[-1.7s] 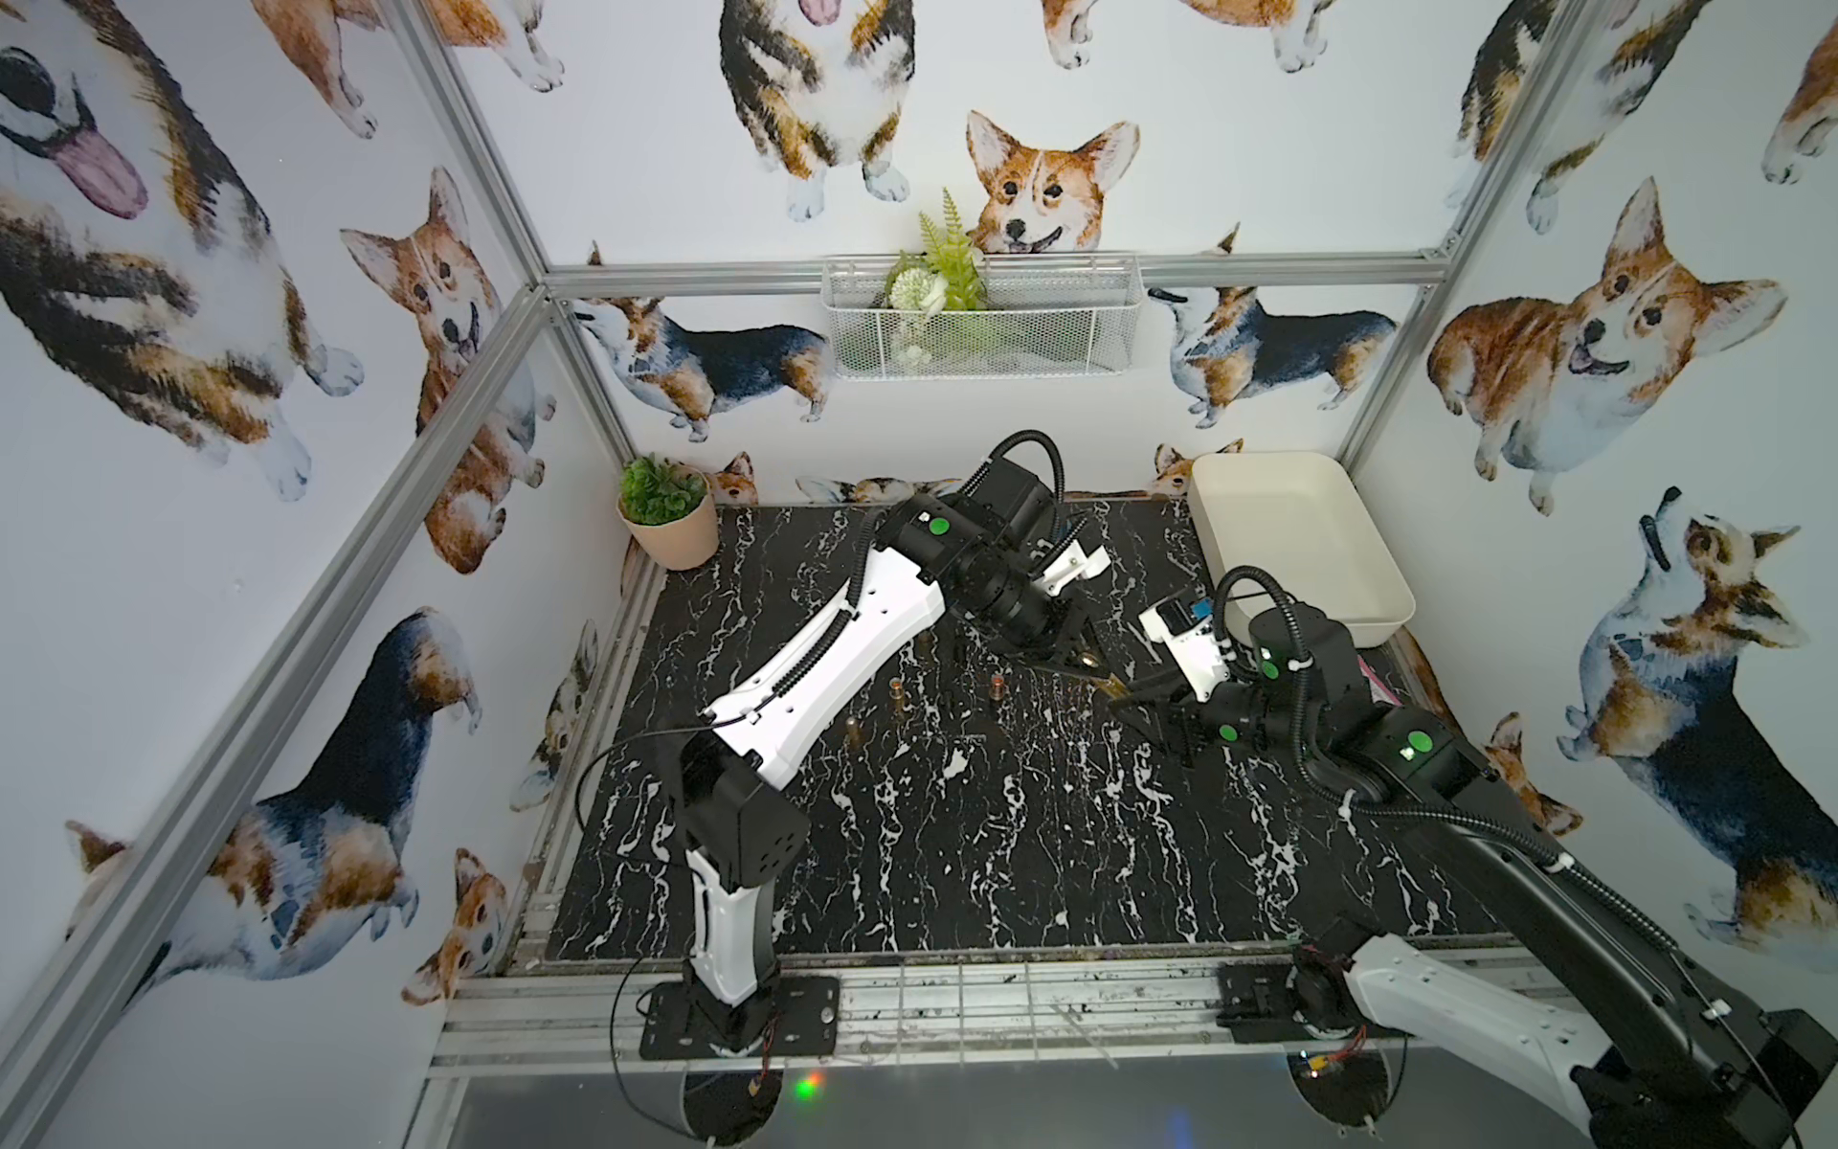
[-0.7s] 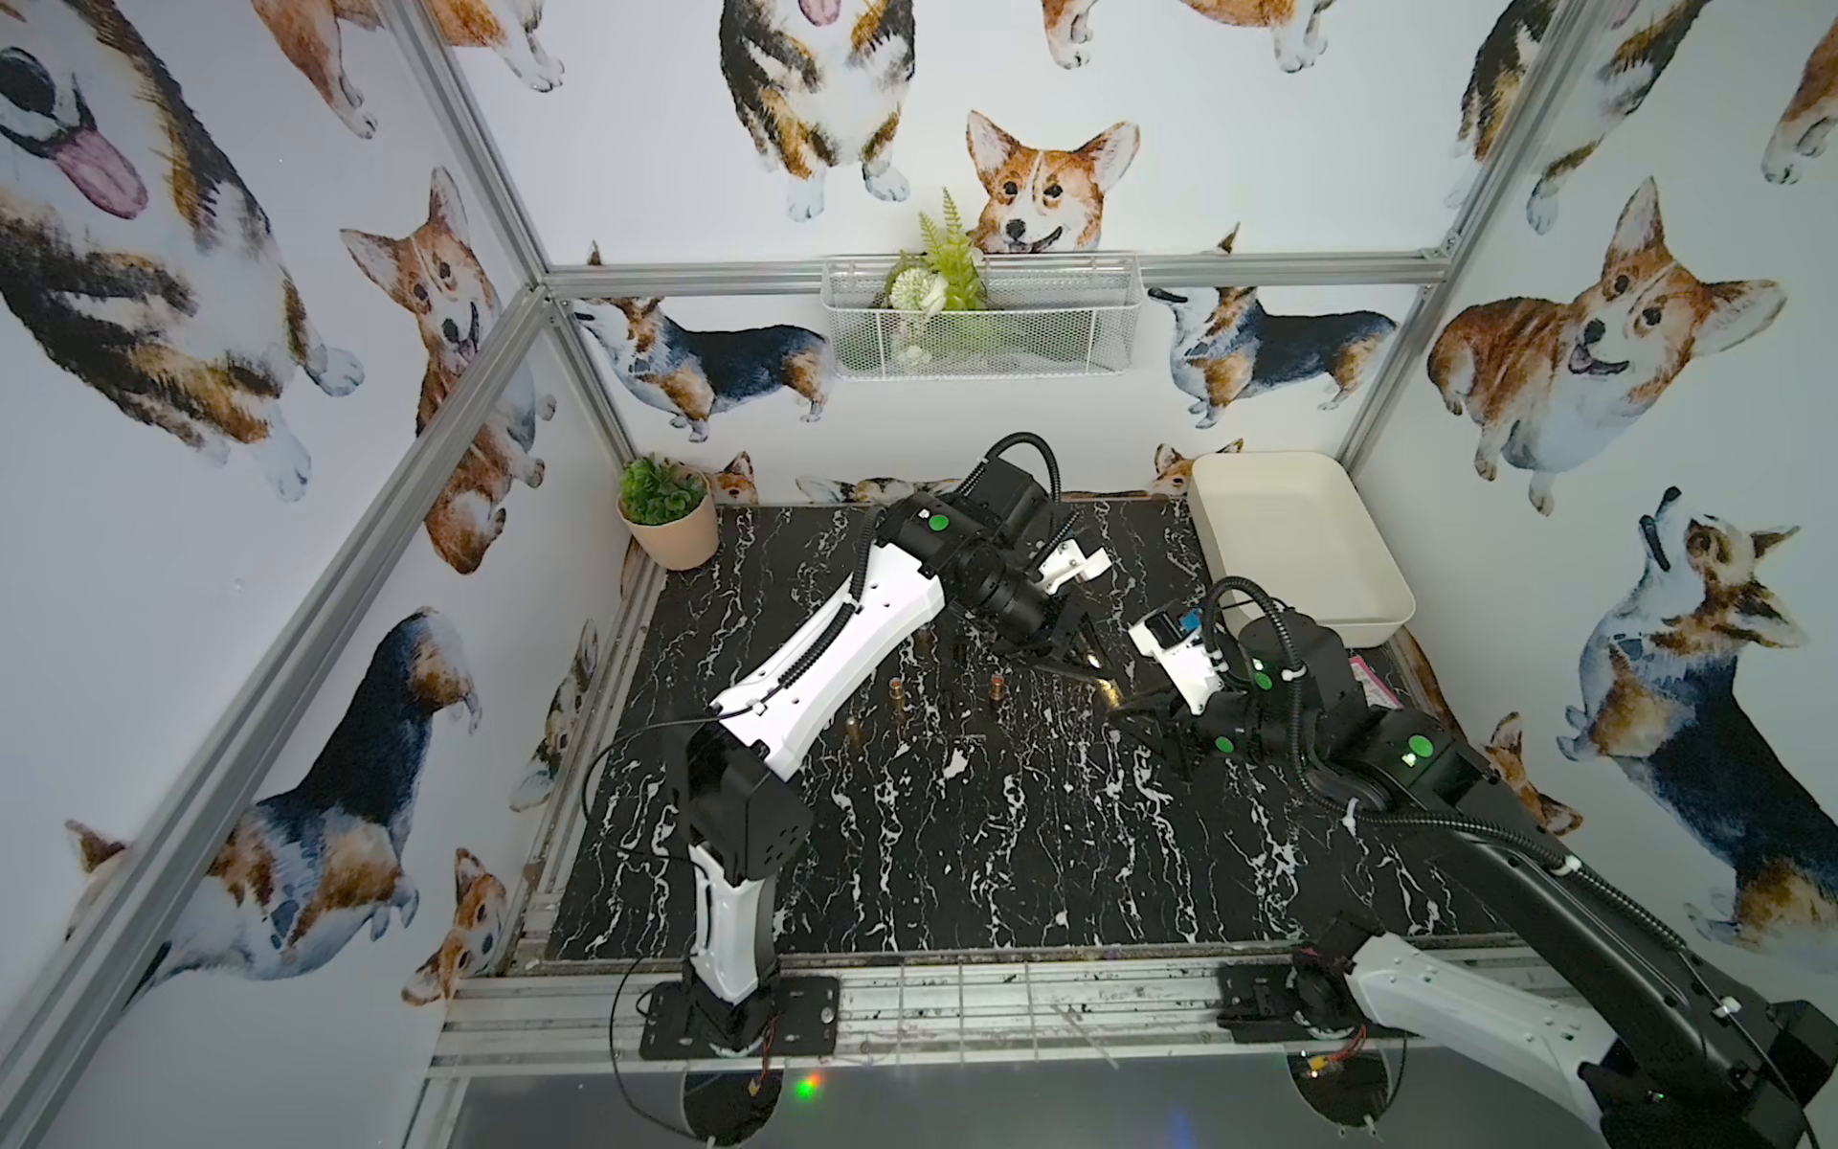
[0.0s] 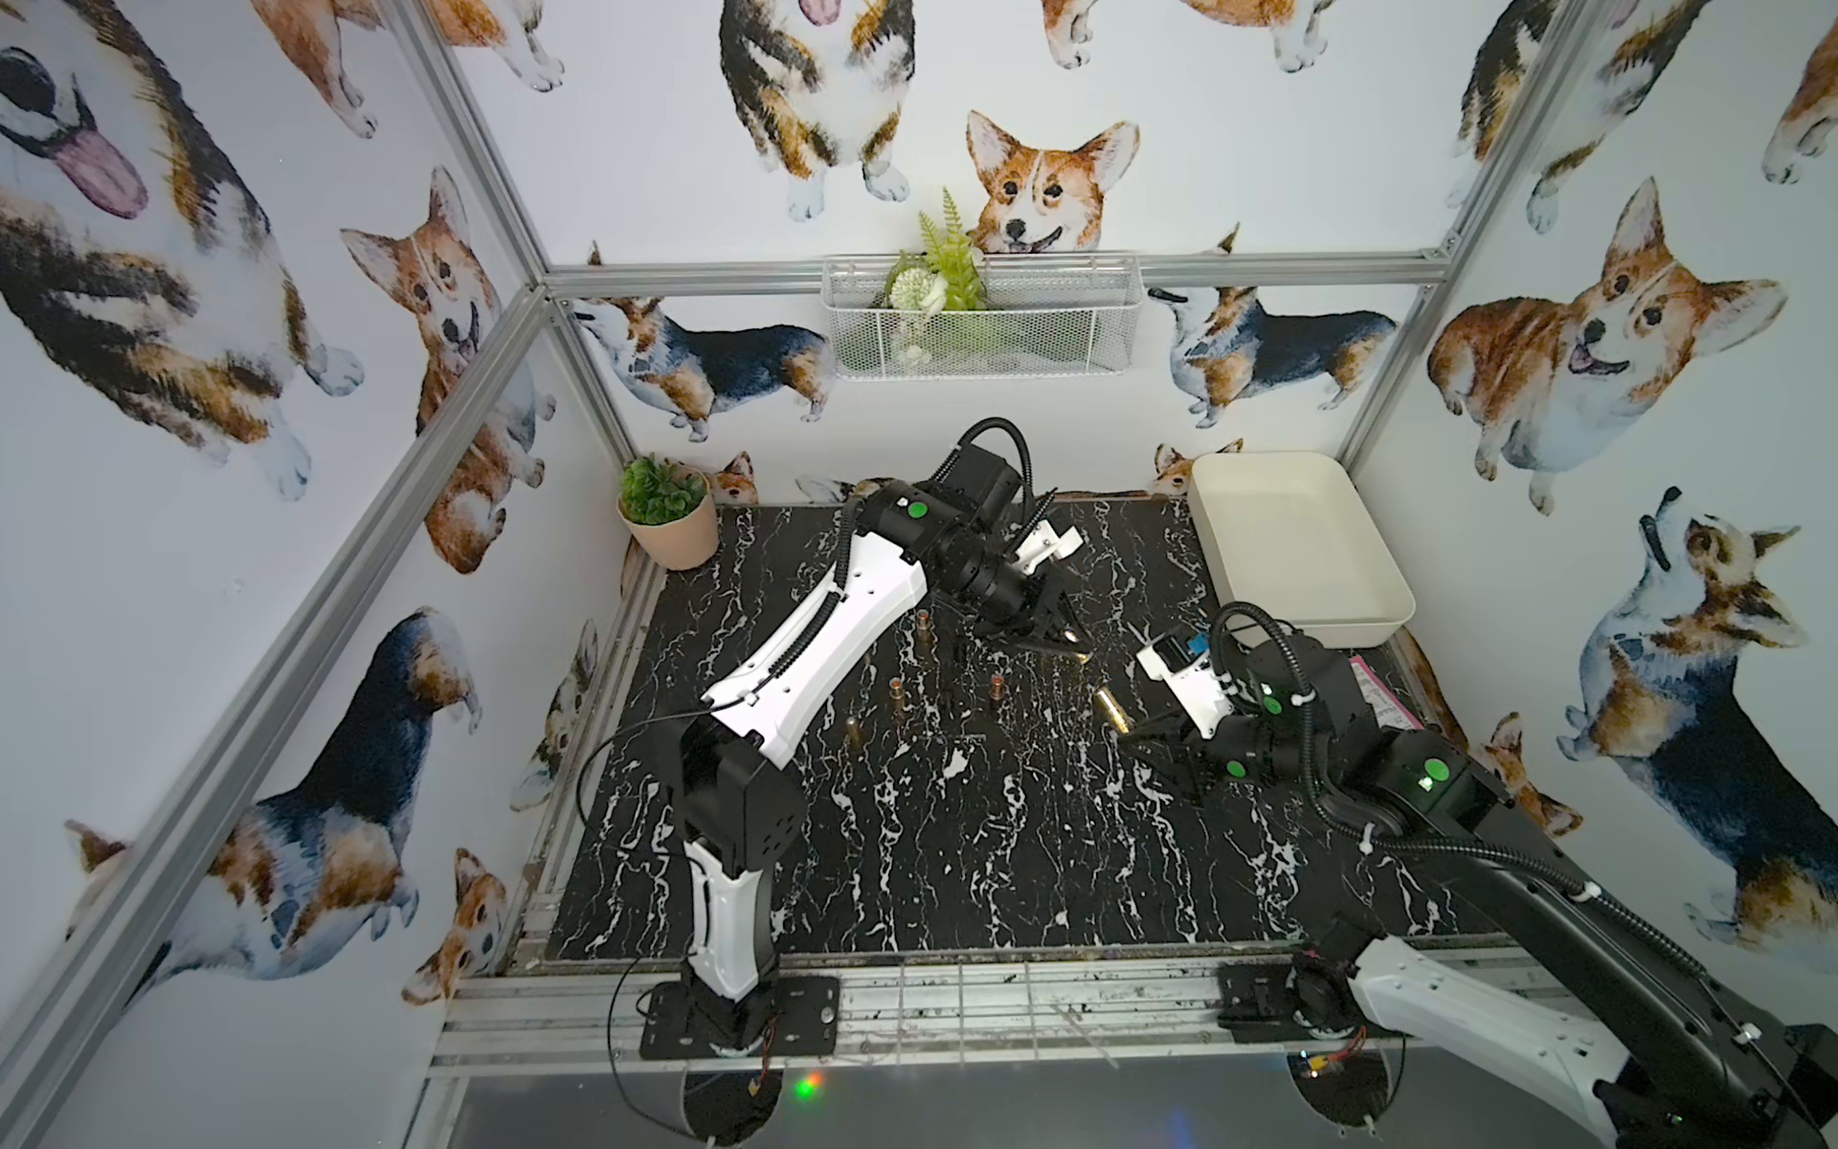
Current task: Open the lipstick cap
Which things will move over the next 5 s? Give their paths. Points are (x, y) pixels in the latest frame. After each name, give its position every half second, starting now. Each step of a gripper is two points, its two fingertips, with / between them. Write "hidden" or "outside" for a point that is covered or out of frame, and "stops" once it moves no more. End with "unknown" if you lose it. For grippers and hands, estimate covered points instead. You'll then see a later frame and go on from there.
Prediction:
gold lipstick cap: (1114, 710) (1142, 699) (1170, 688) (1198, 678) (1198, 678) (1199, 676) (1187, 673) (1166, 670) (1144, 667) (1136, 670) (1131, 673)
lipstick body: (1077, 643) hidden hidden hidden hidden hidden hidden hidden (1054, 707) stops
left gripper: (1071, 649)/(1086, 638) (1065, 671)/(1081, 662) (1060, 693)/(1076, 686) (1054, 715)/(1071, 710) (1054, 715)/(1071, 710) (1050, 714)/(1073, 708) (1061, 698)/(1085, 690) (1083, 673)/(1102, 662) (1104, 648)/(1119, 635) (1112, 652)/(1127, 638) (1116, 662)/(1132, 650)
right gripper: (1120, 735)/(1134, 721) (1146, 726)/(1161, 713) (1172, 716)/(1188, 706) (1198, 707)/(1215, 698) (1198, 707)/(1215, 698) (1199, 705)/(1216, 696) (1187, 703)/(1205, 693) (1166, 700)/(1183, 690) (1144, 698)/(1162, 687) stops

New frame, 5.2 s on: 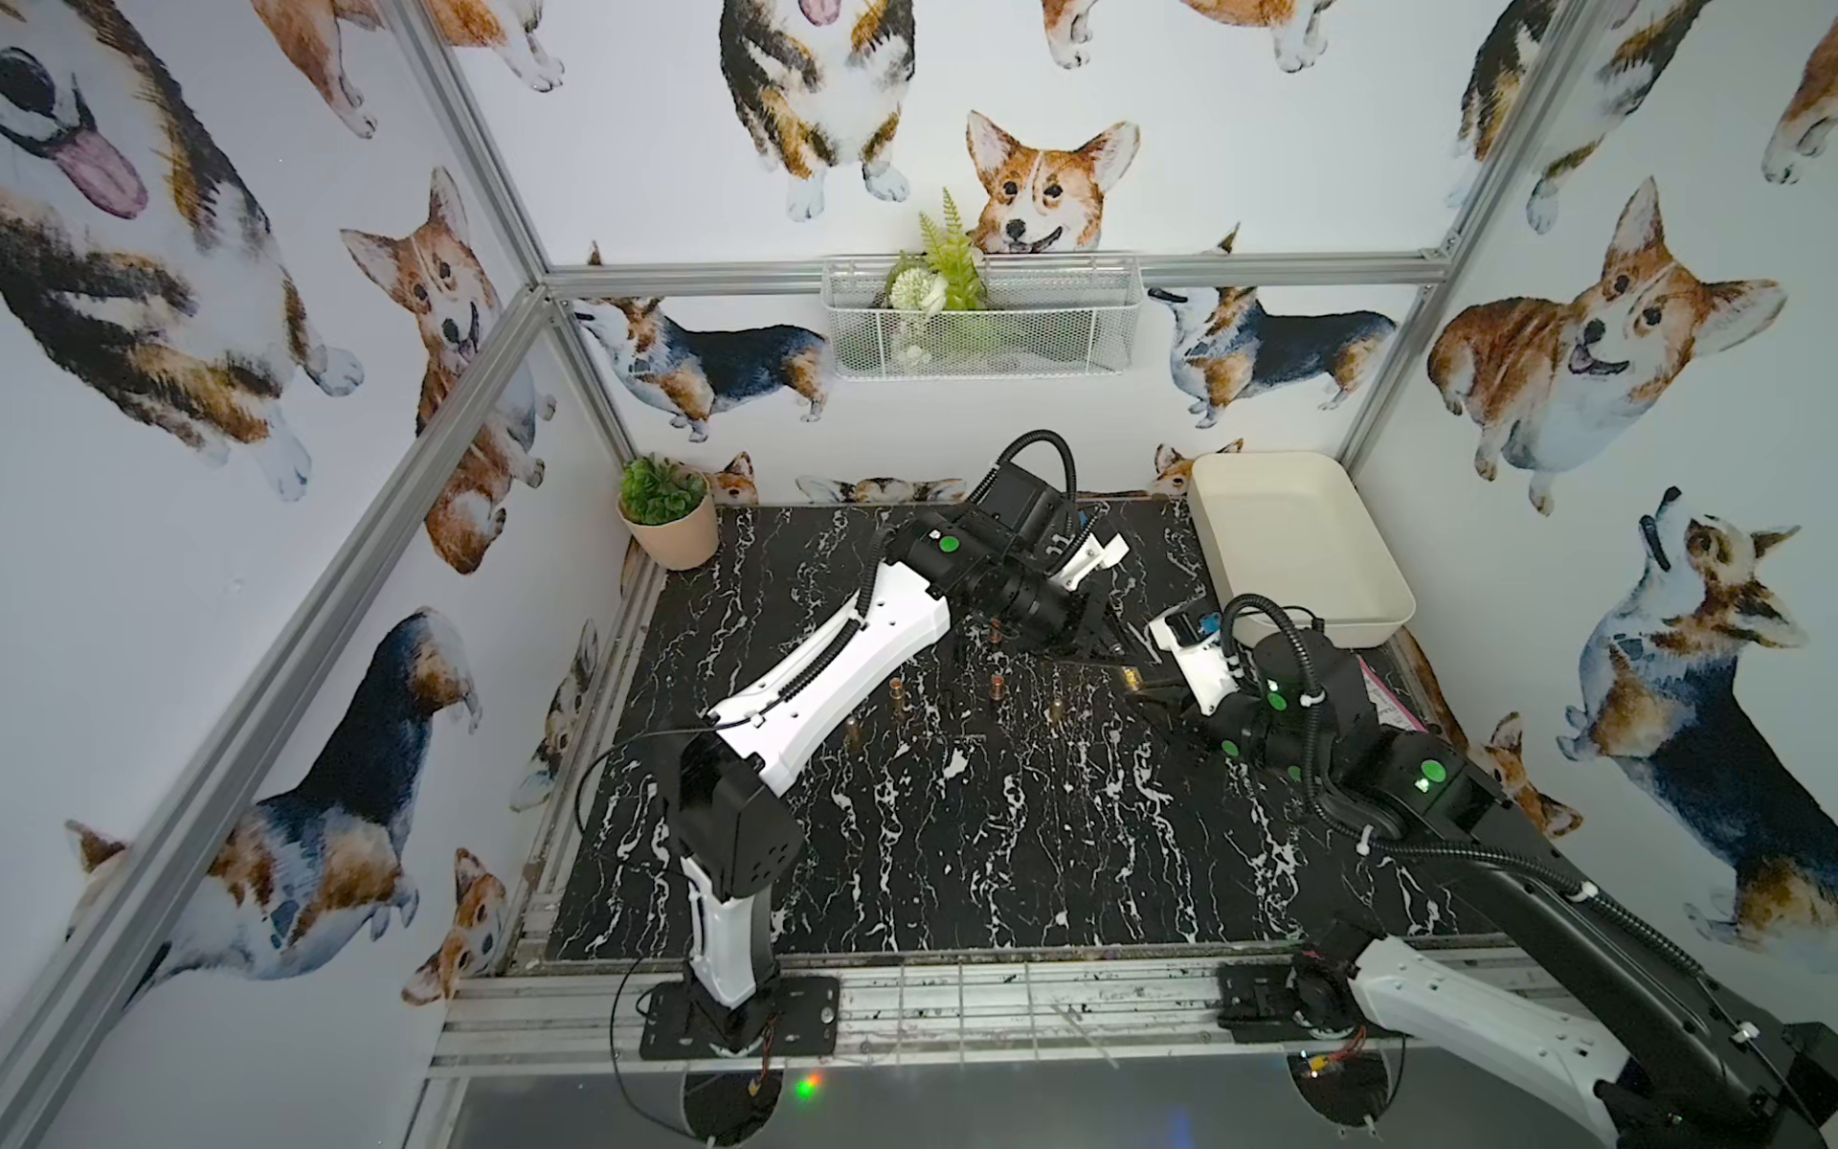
gold lipstick cap: (1129, 675) (1122, 664) (1115, 653) (1111, 646) hidden hidden hidden hidden hidden hidden (1097, 698)
left gripper: (1117, 666)/(1134, 655) (1109, 656)/(1126, 646) (1102, 647)/(1117, 637) (1101, 655)/(1117, 648) (1099, 688)/(1116, 682) (1090, 707)/(1107, 701) (1088, 707)/(1106, 701) (1088, 707)/(1107, 701) (1087, 706)/(1109, 700) (1075, 691)/(1103, 685) (1020, 637)/(1049, 632)
right gripper: (1131, 695)/(1149, 684) (1146, 701)/(1165, 687) (1160, 706)/(1182, 690) (1193, 705)/(1216, 689) (1231, 704)/(1254, 691) (1239, 709)/(1262, 696) (1231, 712)/(1254, 698) (1228, 712)/(1251, 698) (1226, 712)/(1249, 698) (1219, 705)/(1242, 691) (1191, 675)/(1218, 664)

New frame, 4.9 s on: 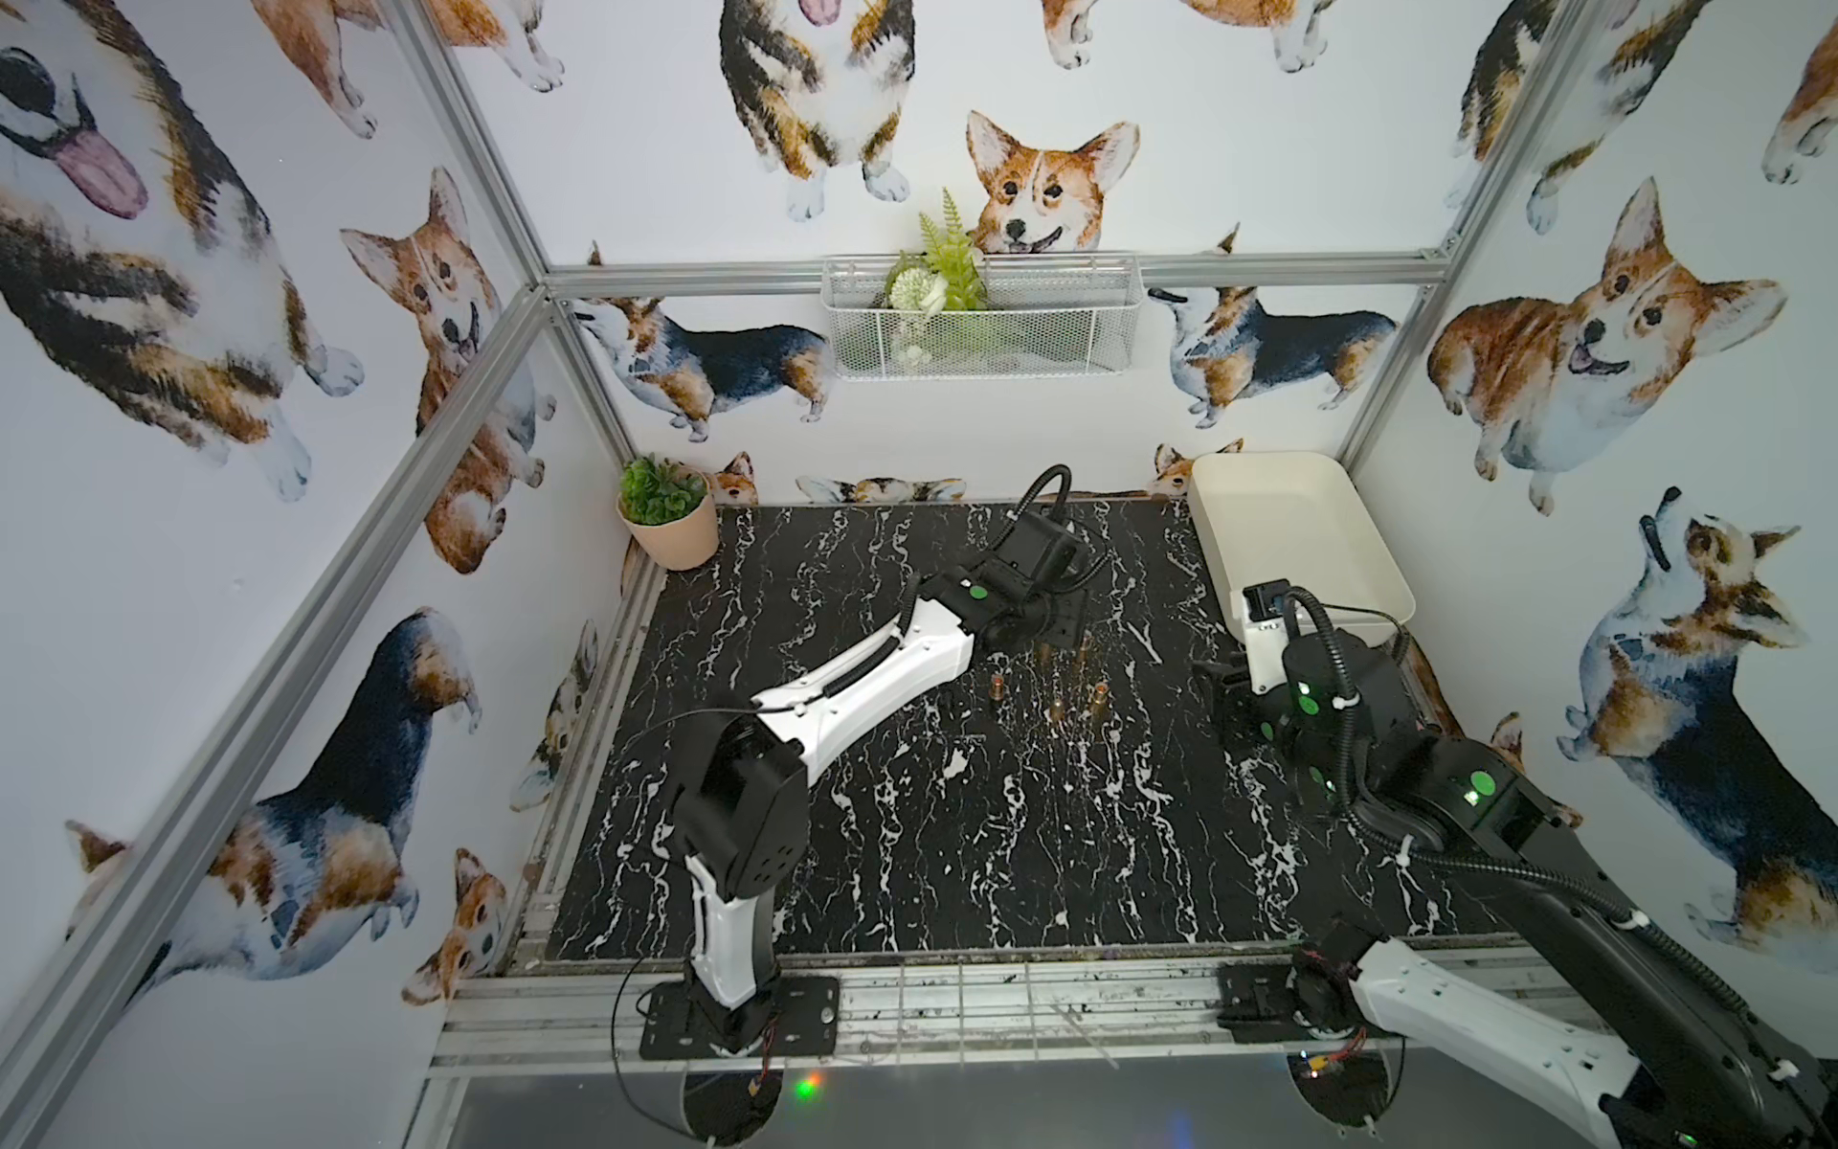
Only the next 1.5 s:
left gripper: (1043, 638)/(1071, 632) (928, 637)/(958, 633) (813, 636)/(845, 634) (698, 635)/(732, 635)
right gripper: (1189, 675)/(1215, 664) (1201, 673)/(1229, 664) (1214, 671)/(1244, 664) (1226, 669)/(1258, 664)

